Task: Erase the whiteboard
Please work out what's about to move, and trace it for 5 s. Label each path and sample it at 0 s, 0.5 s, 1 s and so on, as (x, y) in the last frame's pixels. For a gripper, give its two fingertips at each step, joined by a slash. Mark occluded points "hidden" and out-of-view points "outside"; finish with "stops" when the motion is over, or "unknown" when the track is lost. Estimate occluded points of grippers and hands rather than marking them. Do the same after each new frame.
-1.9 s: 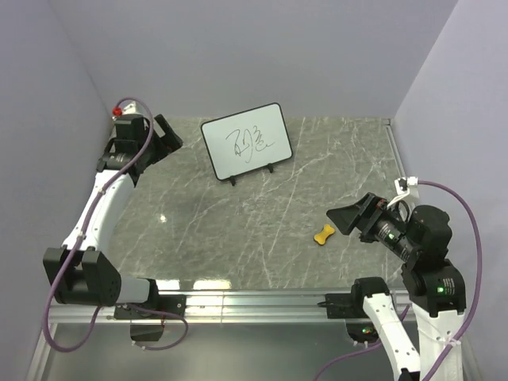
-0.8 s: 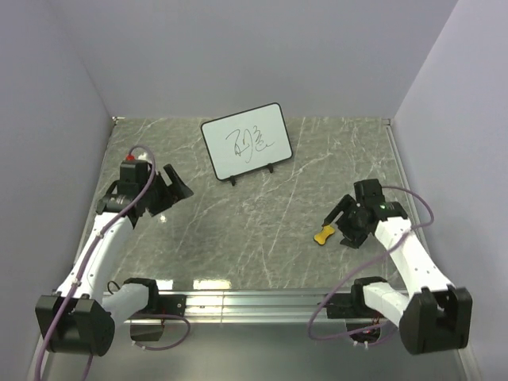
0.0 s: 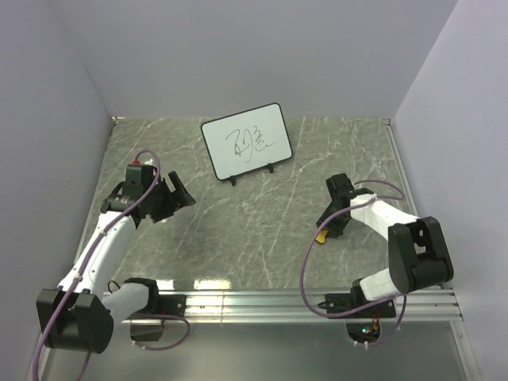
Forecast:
yellow bone-shaped eraser: (324, 234) (324, 231) (320, 217) (312, 201) (268, 155) (238, 147) (232, 149) (237, 164) (237, 166) (219, 146) (237, 168)
robot's left gripper: (173, 212)/(194, 200) (182, 193)/(201, 183) (205, 146)/(215, 140) (214, 133)/(219, 130) (218, 135)/(220, 134) (218, 145)/(220, 145) (220, 156)/(221, 156) (219, 158)/(220, 158) (219, 160)/(220, 160) stops
robot's right gripper: (321, 230)/(327, 235) (322, 228)/(328, 232) (321, 211)/(327, 214) (310, 199)/(315, 202) (267, 147)/(272, 149) (231, 144)/(236, 146) (226, 142)/(231, 145) (232, 161)/(237, 163) (235, 164)/(240, 166) (216, 142)/(221, 144) (233, 163)/(238, 165)

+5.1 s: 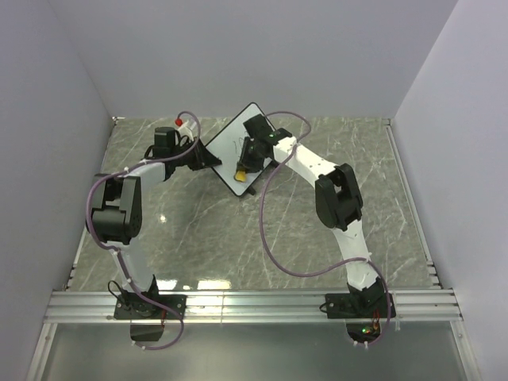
yellow bone-shaped eraser: (241, 172) (245, 169) (233, 140) (242, 154) (253, 168) (254, 169) (237, 132) (251, 149) (264, 181) (263, 167) (235, 117)
robot's left gripper: (219, 163)/(221, 162) (221, 164)/(222, 163) (223, 163)/(224, 163) (224, 166)/(225, 166) (224, 166)/(225, 166) (224, 167)/(225, 166) (224, 167)/(225, 167) (224, 170)/(225, 170) (225, 178)/(226, 178) (226, 175)/(227, 175) (228, 171)/(229, 171)
robot's right gripper: (238, 170)/(244, 172) (244, 171)/(250, 173) (229, 134)/(234, 137) (236, 148)/(241, 151) (250, 168)/(256, 170) (251, 166)/(257, 169) (234, 127)/(239, 130) (248, 147)/(253, 149) (262, 180)/(267, 183) (262, 171)/(268, 173) (232, 109)/(236, 112)

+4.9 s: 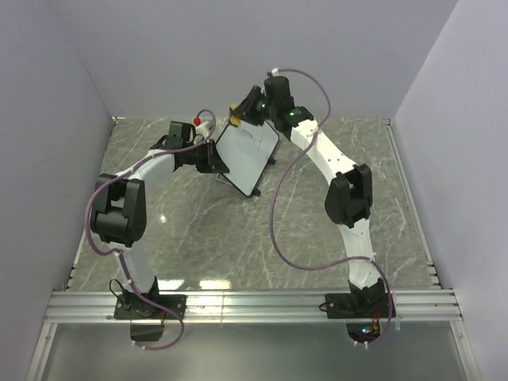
yellow bone-shaped eraser: (235, 117) (239, 123) (252, 136) (259, 144) (239, 134) (248, 140) (258, 148) (265, 135) (263, 134) (258, 146) (252, 158)
robot's right gripper: (234, 113)/(238, 116) (231, 121)/(234, 124) (253, 134)/(257, 138) (258, 143)/(262, 146) (229, 127)/(233, 130) (245, 137)/(248, 140) (258, 148)/(262, 151) (266, 128)/(269, 131) (263, 131)/(265, 135) (256, 143)/(259, 147) (249, 155)/(251, 159)

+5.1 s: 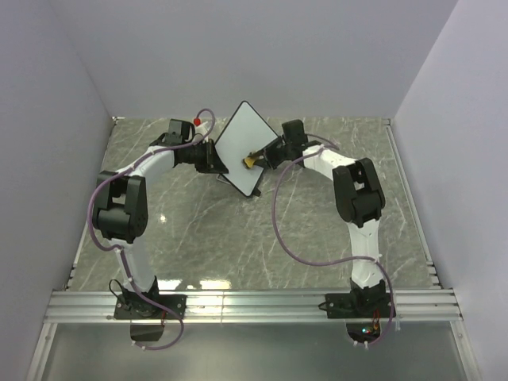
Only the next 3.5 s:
yellow bone-shaped eraser: (251, 161) (275, 166) (285, 150) (307, 170) (309, 192) stops
robot's left gripper: (227, 173)/(228, 172) (227, 172)/(228, 172) (223, 177)/(228, 176) (216, 183)/(234, 182) (212, 176)/(232, 176) (173, 161)/(198, 156) (158, 158)/(184, 151) (156, 159)/(182, 152)
robot's right gripper: (249, 158)/(252, 163) (273, 162)/(274, 167) (285, 145)/(288, 149) (307, 167)/(311, 171) (303, 180)/(323, 193) (298, 134)/(319, 143) (316, 159)/(339, 165) (316, 164)/(341, 170)

